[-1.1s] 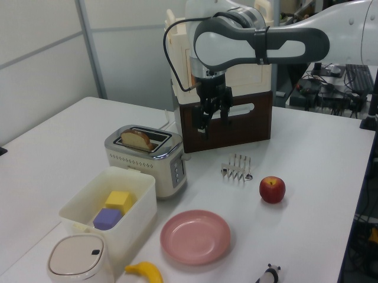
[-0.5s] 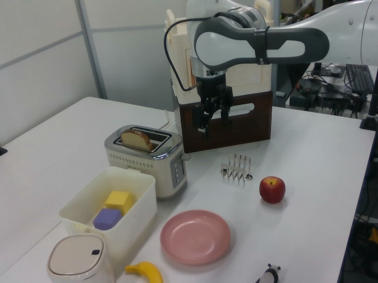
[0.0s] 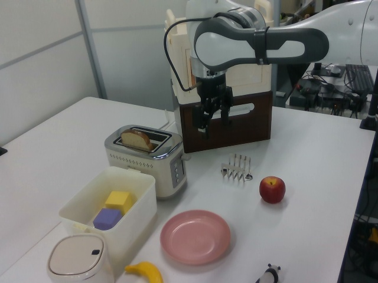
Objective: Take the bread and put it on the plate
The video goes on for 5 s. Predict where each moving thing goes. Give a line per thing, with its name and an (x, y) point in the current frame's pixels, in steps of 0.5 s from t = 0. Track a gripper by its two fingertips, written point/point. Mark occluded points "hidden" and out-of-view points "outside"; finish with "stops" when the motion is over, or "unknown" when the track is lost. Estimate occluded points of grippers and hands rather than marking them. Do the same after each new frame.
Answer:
slice of bread: (138, 150) (138, 150) (138, 150) (138, 150) (138, 150) (138, 150) (138, 150) (137, 142) (136, 107) (168, 130) (174, 176)
gripper: (224, 124)/(206, 138) (225, 123)/(206, 137) (224, 124)/(205, 137) (204, 114)/(185, 127) (171, 121)/(152, 133) (155, 124)/(137, 136) (148, 134)/(134, 144) (139, 134)/(137, 135) (139, 94)/(137, 95) (169, 110)/(167, 112) (169, 168)/(168, 170)

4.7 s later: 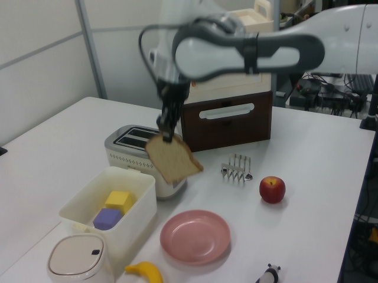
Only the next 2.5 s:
slice of bread: (172, 158) (175, 194) (187, 200) (186, 223) (186, 242) (186, 242)
gripper: (169, 136)/(168, 138) (167, 181)/(167, 183) (177, 187)/(176, 193) (178, 186)/(174, 214) (175, 155)/(157, 179) (219, 126)/(198, 141)

